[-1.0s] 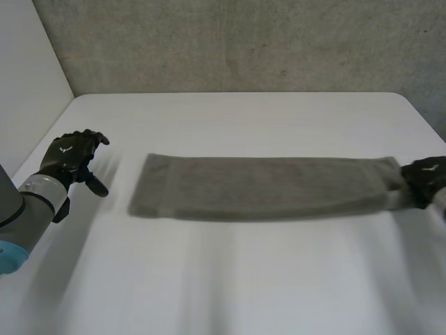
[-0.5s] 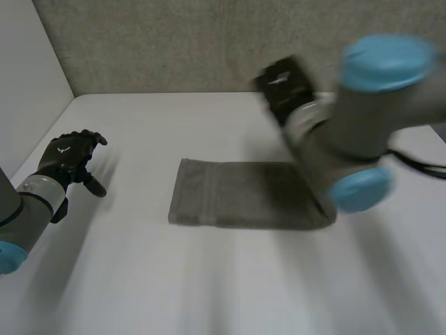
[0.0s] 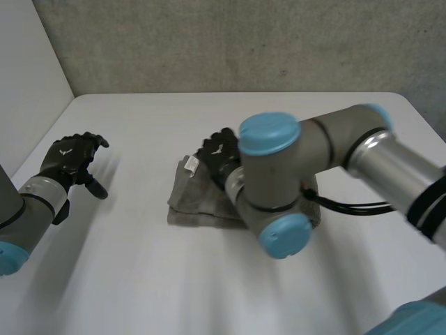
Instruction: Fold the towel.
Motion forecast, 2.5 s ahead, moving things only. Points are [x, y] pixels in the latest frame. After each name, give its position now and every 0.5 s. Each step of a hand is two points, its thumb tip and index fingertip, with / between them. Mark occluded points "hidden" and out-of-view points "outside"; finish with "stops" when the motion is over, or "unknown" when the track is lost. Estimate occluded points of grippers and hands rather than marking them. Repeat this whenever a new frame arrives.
gray towel: [244, 193] [244, 193] [249, 193] [270, 201] [249, 204] [249, 204]
left robot hand: [105, 196]/[108, 146] [139, 212]/[150, 160] [135, 211]/[146, 159] [140, 195]/[151, 140] [171, 151]/[175, 89] [232, 194]/[238, 134]
right robot hand: [206, 178]/[196, 156] [301, 207]/[288, 170] [311, 204]/[305, 187] [324, 161]/[316, 144] [230, 219]/[209, 176] [288, 203]/[272, 145]

